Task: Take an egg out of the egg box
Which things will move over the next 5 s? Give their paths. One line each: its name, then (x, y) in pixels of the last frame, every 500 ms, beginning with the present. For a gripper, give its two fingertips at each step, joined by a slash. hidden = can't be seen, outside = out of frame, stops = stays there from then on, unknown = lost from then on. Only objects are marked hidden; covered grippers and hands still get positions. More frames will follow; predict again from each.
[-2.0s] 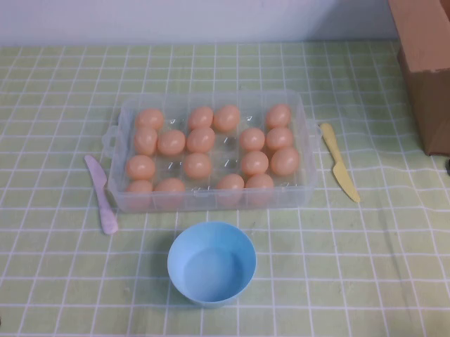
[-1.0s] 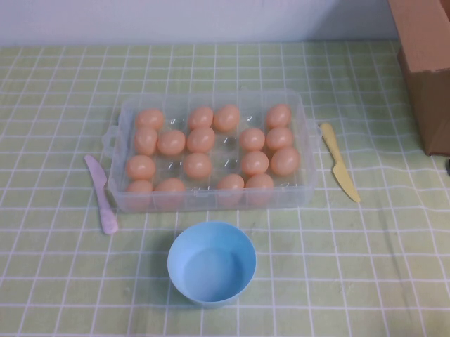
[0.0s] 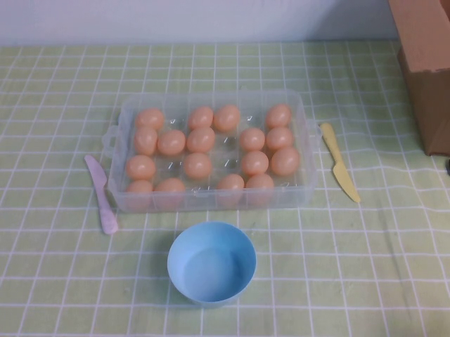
brown egg: (140, 168) (140, 168) (140, 168) (140, 168) (140, 168) (140, 168) (140, 168) (140, 168) (140, 168) (139, 160) (138, 137)
robot's left gripper: outside (38, 174)/(38, 174) (128, 160)/(128, 160) (155, 147)/(155, 147) (137, 156)/(159, 169) (135, 157)/(157, 172) (133, 152)/(156, 168) (133, 153)/(155, 169) (133, 160)/(154, 176) (133, 157)/(150, 170) (138, 111)/(161, 126)

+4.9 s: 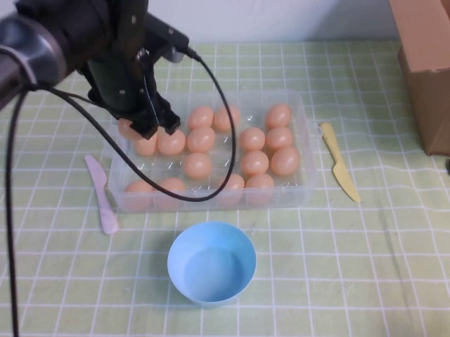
brown egg: (134, 127) (157, 175) (181, 223) (205, 270) (199, 268) (198, 259) (198, 254) stops
robot's left gripper: (127, 117)/(148, 131) (186, 174)/(206, 195) (186, 244)/(202, 264) (201, 259)/(216, 277) (200, 258)/(217, 278) (200, 205)/(225, 233) (122, 178)/(123, 179) (95, 204)/(96, 204) (19, 198)/(20, 198) outside outside

